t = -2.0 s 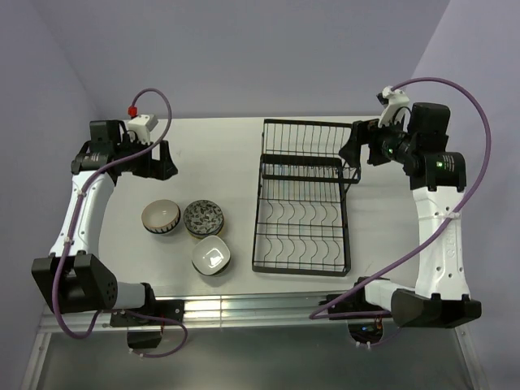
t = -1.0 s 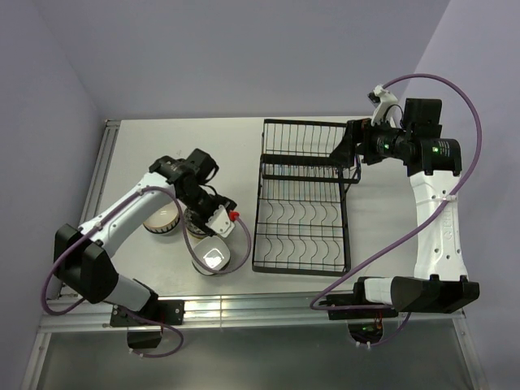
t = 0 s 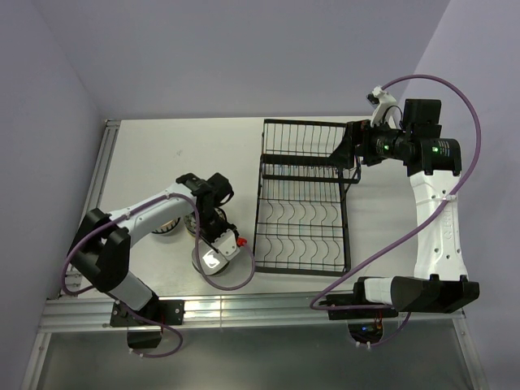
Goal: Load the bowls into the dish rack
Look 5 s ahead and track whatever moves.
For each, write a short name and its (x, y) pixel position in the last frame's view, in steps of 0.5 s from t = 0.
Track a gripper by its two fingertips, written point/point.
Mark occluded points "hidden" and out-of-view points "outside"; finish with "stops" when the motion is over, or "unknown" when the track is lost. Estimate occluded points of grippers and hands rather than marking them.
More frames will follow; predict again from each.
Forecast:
lime green square bowl with white inside: (210, 255) (212, 254) (230, 213) (253, 162) (278, 114) (290, 123) (292, 128) (292, 128) (293, 129) (294, 130) (290, 135)
robot's left gripper: (226, 244)/(220, 249) (225, 243)/(224, 243) (236, 222)/(235, 223) (246, 135)/(246, 136) (267, 97)/(267, 97) (281, 106)/(281, 106) (285, 109)/(285, 110) (285, 110)/(285, 110) (283, 104)/(289, 120) (257, 93)/(271, 116) (235, 108)/(250, 132)
robot's right gripper: (330, 158)/(353, 152) (330, 158)/(354, 152) (330, 147)/(354, 143) (322, 122)/(340, 118) (313, 103)/(328, 99) (301, 114)/(315, 110) (296, 129)/(309, 124) (297, 132)/(305, 129) (298, 130)/(307, 126) (309, 130)/(319, 117) (293, 146)/(299, 129)

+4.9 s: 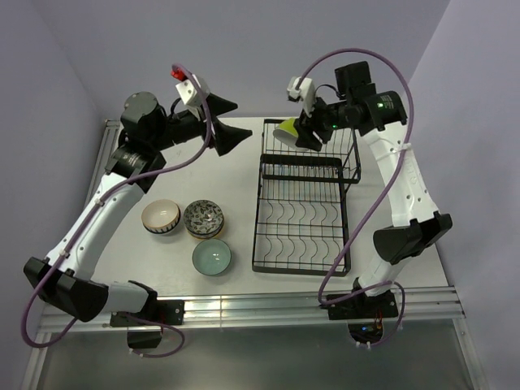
lime green square bowl with white inside: (291, 134) (286, 140) (285, 145) (284, 149) stops
robot's left gripper: (237, 106)/(251, 131) (235, 117)/(249, 140) (235, 118)/(249, 141) (233, 122)/(248, 145) (233, 127)/(247, 150) (221, 156)/(233, 178) (206, 213)/(209, 238) (221, 231)/(212, 253) (231, 234)/(218, 250) (228, 243)/(219, 252) (224, 257)/(224, 257)
robot's right gripper: (296, 144)/(303, 127) (292, 153)/(295, 135) (291, 156)/(293, 138) (288, 160)/(291, 138) (288, 163)/(291, 136) (288, 177)/(290, 148) (294, 186)/(302, 157) (308, 173)/(321, 154) (313, 169)/(326, 154) (312, 162)/(327, 151) (311, 155)/(326, 144)

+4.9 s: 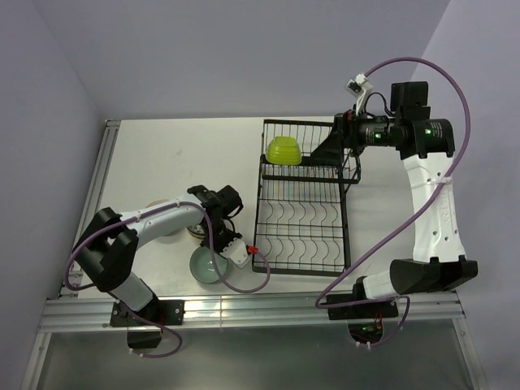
pale teal round bowl: (209, 264) (228, 243) (240, 212) (246, 186) (252, 184) (256, 183) (259, 181) (271, 169) (301, 149) (321, 138) (322, 141)
robot's left gripper: (223, 255)/(223, 255) (238, 239)/(238, 239) (240, 177)/(241, 177) (241, 165)/(242, 165) (248, 163)/(248, 163) (251, 162)/(251, 162) (252, 162)/(252, 162) (255, 150)/(263, 163) (256, 144)/(267, 160) (254, 143)/(265, 159) (250, 145)/(262, 160)
robot's right gripper: (311, 155)/(326, 144) (309, 152)/(324, 143) (287, 156)/(300, 143) (267, 175)/(274, 160) (261, 182)/(267, 170) (256, 188)/(264, 174) (258, 186)/(266, 176) (275, 171)/(282, 164) (301, 151)/(310, 144) (326, 135)/(339, 124) (332, 140)/(345, 126)

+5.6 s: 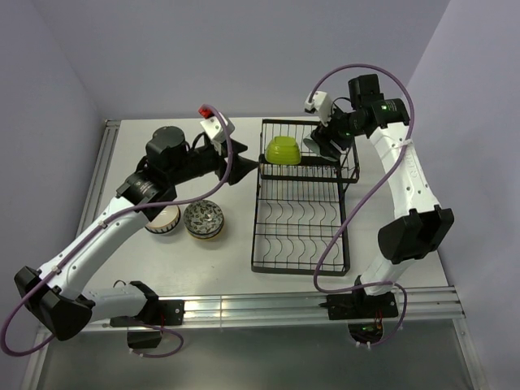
white bowl with dark stripes: (161, 216) (161, 216) (161, 216) (161, 216) (161, 216) (161, 216) (161, 216) (161, 216) (161, 216) (161, 211) (167, 185)
robot's left gripper: (247, 148)/(258, 163) (243, 148)/(257, 167) (241, 147)/(256, 166) (237, 149)/(256, 172) (212, 153)/(231, 165) (178, 168)/(194, 173) (147, 205)/(159, 218) (160, 214)/(168, 230) (164, 219)/(169, 230) (169, 228)/(169, 228) (175, 194)/(175, 194)
robot's right gripper: (321, 154)/(330, 135) (320, 161)/(327, 139) (318, 164)/(329, 136) (316, 169)/(326, 140) (310, 177)/(327, 150) (321, 177)/(340, 162) (307, 193)/(324, 175) (308, 194)/(326, 177) (310, 193)/(329, 176) (309, 192)/(329, 175) (312, 184)/(332, 169)

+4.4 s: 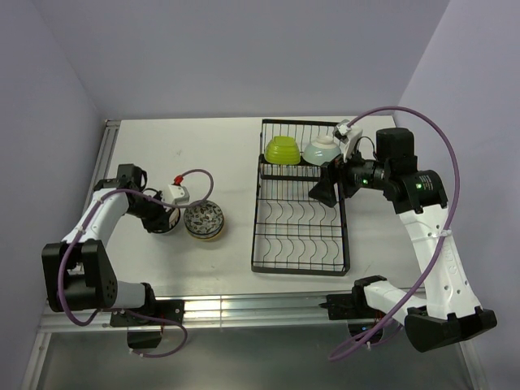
white bowl with dark stripes: (161, 215) (162, 183) (200, 200) (238, 216) (269, 229) (273, 226) (276, 223) (278, 219) (279, 212) stops
robot's left gripper: (169, 228)/(169, 228) (173, 196)/(173, 196) (203, 204)/(203, 204) (245, 220)/(245, 220) (270, 223)/(270, 223) (274, 221)/(274, 221) (280, 221)/(280, 221) (279, 210)/(279, 210) (278, 204)/(278, 204) stops
robot's right gripper: (310, 193)/(329, 176) (311, 186)/(331, 171) (323, 171)/(344, 159) (329, 170)/(350, 160) (330, 171)/(352, 161) (329, 173)/(350, 164) (329, 176)/(349, 166) (328, 179)/(348, 170) (329, 181)/(348, 172) stops

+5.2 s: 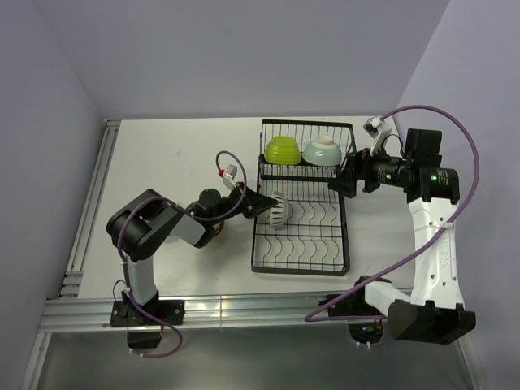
white bowl with dark stripes: (279, 210) (276, 208) (268, 202) (275, 205) (282, 206) (278, 205) (274, 204) stops
robot's left gripper: (277, 201)/(277, 201) (274, 201)/(274, 201) (268, 197)/(268, 196) (269, 195)/(269, 194) (280, 200)/(280, 200) (273, 196)/(273, 195) (267, 200)/(268, 196) (261, 196)/(262, 190) (240, 191)/(242, 186) (179, 170)/(184, 166) (144, 178)/(155, 185)

